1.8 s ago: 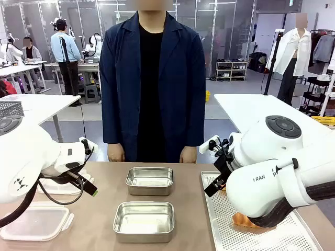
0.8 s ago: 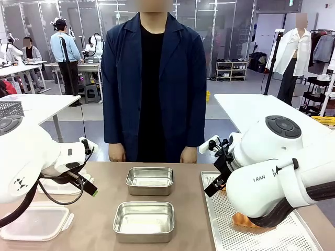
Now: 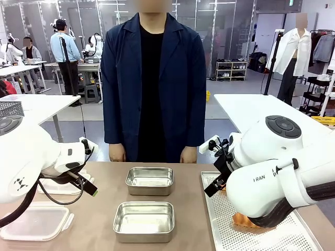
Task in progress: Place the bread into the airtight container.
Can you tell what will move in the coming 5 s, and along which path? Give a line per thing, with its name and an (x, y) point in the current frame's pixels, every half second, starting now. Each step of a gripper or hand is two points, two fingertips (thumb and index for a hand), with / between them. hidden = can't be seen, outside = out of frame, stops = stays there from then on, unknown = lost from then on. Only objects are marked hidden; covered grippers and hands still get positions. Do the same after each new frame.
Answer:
robot's left gripper: (97, 196)/(81, 184) (94, 176)/(78, 163) (61, 126)/(46, 119) outside outside outside stops
robot's right gripper: (226, 180)/(208, 194) (230, 158)/(212, 171) (279, 109)/(256, 118) outside/(328, 85) outside outside outside (334, 106)/outside (298, 156)/(314, 179) (290, 172)/(304, 195) (290, 171)/(305, 194)

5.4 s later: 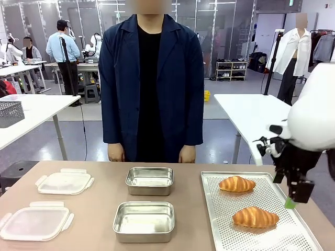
large croissant: (255, 217) (255, 217) (255, 217) (255, 217) (255, 217) (256, 214) (245, 205) (210, 199) (171, 205) (150, 210) (145, 213)
robot's right gripper: (278, 184)/(289, 207) (266, 192)/(274, 214) (259, 198)/(265, 219) (255, 204)/(259, 224) (253, 211)/(257, 230) (254, 216)/(256, 226) (250, 204)/(251, 213) (208, 199)/(207, 208) (167, 206)/(164, 215) (150, 210)/(146, 220) (150, 207)/(142, 225)

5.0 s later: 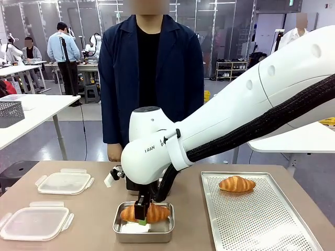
large croissant: (145, 213) (146, 224) stops
large clear plastic lid: (36, 222) (36, 222) (36, 222) (36, 222) (36, 222) (36, 222) (36, 222) (36, 222) (46, 207) (103, 185) (140, 201)
hand on the left: (123, 161)/(119, 165) (123, 161)/(119, 165) (123, 161)/(120, 165) (125, 161)/(121, 165) (132, 160)/(128, 165) (142, 159)/(138, 163) (120, 157)/(115, 160) (55, 177)/(47, 182) (17, 194)/(10, 200) (70, 181)/(65, 189) (109, 198)/(102, 205)
hand on the right: (180, 162)/(183, 167) (180, 162)/(183, 167) (180, 162)/(184, 167) (182, 162)/(185, 167) (189, 162)/(192, 167) (197, 162)/(200, 167) (169, 152)/(168, 158) (109, 167)/(107, 178) (83, 190)/(82, 201) (135, 178)/(135, 185) (171, 198)/(177, 205)
robot's right gripper: (150, 207)/(142, 225) (150, 203)/(142, 221) (150, 204)/(142, 222) (150, 204)/(142, 222) (150, 204)/(142, 222) (165, 174)/(157, 191) (229, 150)/(228, 168) (283, 160)/(290, 180) (288, 165)/(294, 185) (282, 164)/(289, 183) (254, 160)/(258, 174)

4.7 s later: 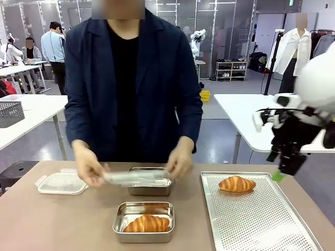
large clear plastic lid: (136, 178) (143, 216) stops
hand on the left: (105, 175)/(100, 184) (112, 214)/(103, 220) (140, 197)/(130, 222) (145, 196)/(123, 230) (121, 213)/(112, 244) (71, 167)/(81, 173) (139, 150)/(140, 154) (141, 152)/(141, 157) (143, 155)/(141, 160) (138, 156)/(136, 161) (129, 156)/(127, 161)
hand on the right: (168, 171)/(170, 178) (173, 216)/(181, 223) (148, 194)/(154, 216) (144, 192)/(154, 226) (165, 224)/(169, 247) (230, 148)/(245, 159) outside outside (207, 159)/(211, 164) (201, 160)/(205, 165) (191, 161)/(195, 166)
robot's right gripper: (268, 162)/(273, 180) (273, 152)/(276, 165) outside outside outside outside outside (278, 150)/(290, 169) (254, 154)/(262, 171) (244, 161)/(249, 177) (238, 164)/(242, 179)

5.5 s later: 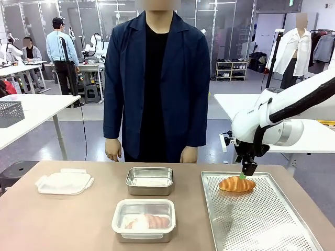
small croissant: (237, 184) (237, 184) (237, 183) (237, 181) (237, 178) (209, 160) (175, 163) (159, 167) (150, 173) (150, 179) (150, 183)
hand on the left: (120, 156)/(117, 162) (128, 159)/(125, 165) stops
robot's right gripper: (238, 163)/(242, 178) (240, 168)/(243, 183) (236, 177)/(239, 191) (234, 181)/(238, 192) (234, 175)/(236, 182) (206, 156)/(206, 164) (169, 162)/(168, 170) (153, 165)/(151, 172) (153, 166)/(149, 179) (153, 163)/(148, 176) (153, 162)/(148, 177)

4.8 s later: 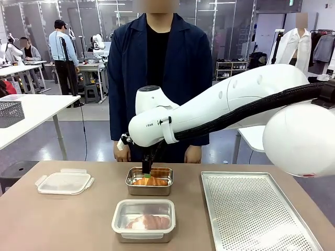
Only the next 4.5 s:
small clear plastic lid: (64, 183) (64, 183) (64, 183) (64, 183) (64, 183) (64, 183) (82, 174) (97, 149) (122, 156) (151, 172)
hand on the left: (130, 158)/(127, 163) (130, 158)/(127, 163) (130, 158)/(127, 163) (130, 158)/(127, 163) (121, 157)/(119, 162) (62, 166)/(57, 172) (65, 155)/(60, 161) (91, 122)/(88, 129) (110, 140)/(107, 146) (128, 170)/(124, 175)
hand on the right: (185, 162)/(189, 167) (185, 162)/(188, 167) (185, 162)/(188, 167) (184, 162)/(188, 167) (180, 161)/(183, 166) (148, 159)/(150, 164) (134, 153)/(133, 159) (135, 157)/(138, 162) (148, 166)/(154, 172) (165, 177)/(172, 183)
robot's right gripper: (153, 162)/(148, 177) (153, 163)/(148, 177) (153, 163)/(148, 177) (157, 153)/(152, 167) (193, 119)/(184, 131) (255, 98)/(239, 108) (314, 70)/(291, 79) (324, 60)/(300, 68) stops

